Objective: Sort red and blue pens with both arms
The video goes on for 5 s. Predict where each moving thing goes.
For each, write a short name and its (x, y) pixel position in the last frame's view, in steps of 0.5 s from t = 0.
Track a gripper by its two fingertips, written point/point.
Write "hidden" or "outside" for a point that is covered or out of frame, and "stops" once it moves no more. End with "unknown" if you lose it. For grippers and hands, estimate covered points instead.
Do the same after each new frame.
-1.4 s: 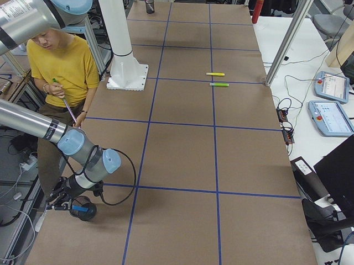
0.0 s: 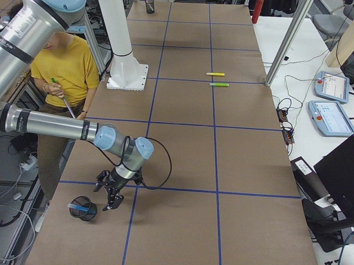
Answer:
robot's right gripper: (95, 192)/(104, 209) (130, 186)/(139, 202) (158, 168)/(167, 184) (185, 155)/(190, 171) (197, 155)/(198, 174) (189, 166)/(188, 185) (183, 170)/(180, 190) (178, 169)/(177, 188) (175, 171)/(174, 189) (174, 170)/(173, 189) (171, 173)/(170, 192)

